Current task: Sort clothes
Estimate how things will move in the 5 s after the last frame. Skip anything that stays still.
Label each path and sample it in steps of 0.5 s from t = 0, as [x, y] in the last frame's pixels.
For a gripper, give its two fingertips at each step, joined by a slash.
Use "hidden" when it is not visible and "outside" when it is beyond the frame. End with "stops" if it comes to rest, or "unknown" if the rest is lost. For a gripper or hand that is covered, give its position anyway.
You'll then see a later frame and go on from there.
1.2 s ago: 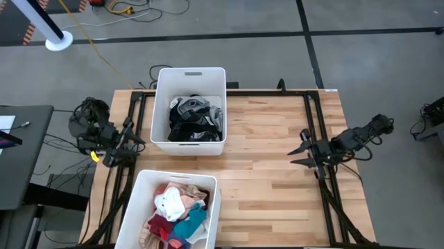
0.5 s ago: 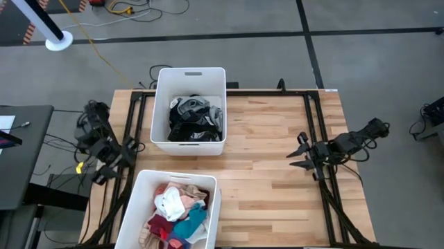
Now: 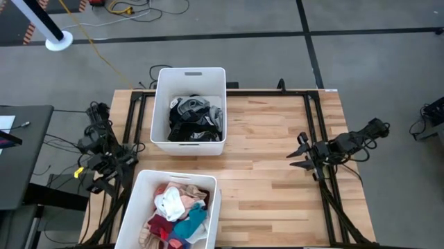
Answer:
robot's left gripper: [125, 190]/[115, 199] [121, 197]/[111, 204] [127, 191]/[117, 200] [142, 188]/[132, 198] [105, 210]/[98, 211] [111, 211]/[101, 212] [115, 211]/[105, 211] [118, 209]/[109, 209] stops
robot's right gripper: [289, 165]/[286, 158] [289, 165]/[286, 158] [288, 163]/[286, 156] [288, 163]/[286, 156] [287, 165]/[285, 158] [292, 175]/[288, 168] stops

